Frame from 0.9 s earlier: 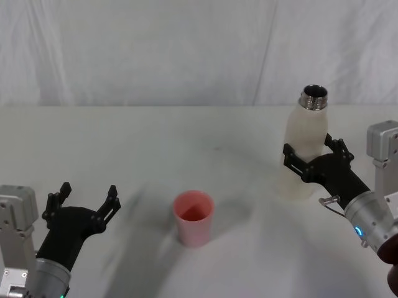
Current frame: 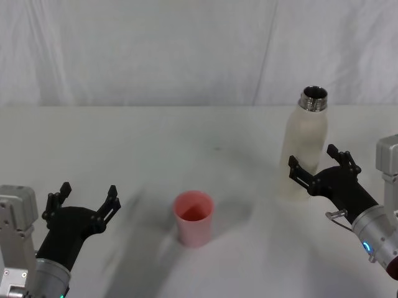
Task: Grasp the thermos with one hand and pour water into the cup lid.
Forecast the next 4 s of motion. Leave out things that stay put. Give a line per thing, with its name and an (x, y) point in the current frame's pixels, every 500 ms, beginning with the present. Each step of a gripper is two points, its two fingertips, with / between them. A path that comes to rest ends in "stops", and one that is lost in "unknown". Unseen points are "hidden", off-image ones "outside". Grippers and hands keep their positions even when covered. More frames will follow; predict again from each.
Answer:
robot's right gripper: (291, 155)/(327, 146) (293, 159)/(330, 148) (298, 170)/(337, 159) (294, 174)/(334, 161) (287, 177)/(327, 162) (282, 184)/(321, 168) stops

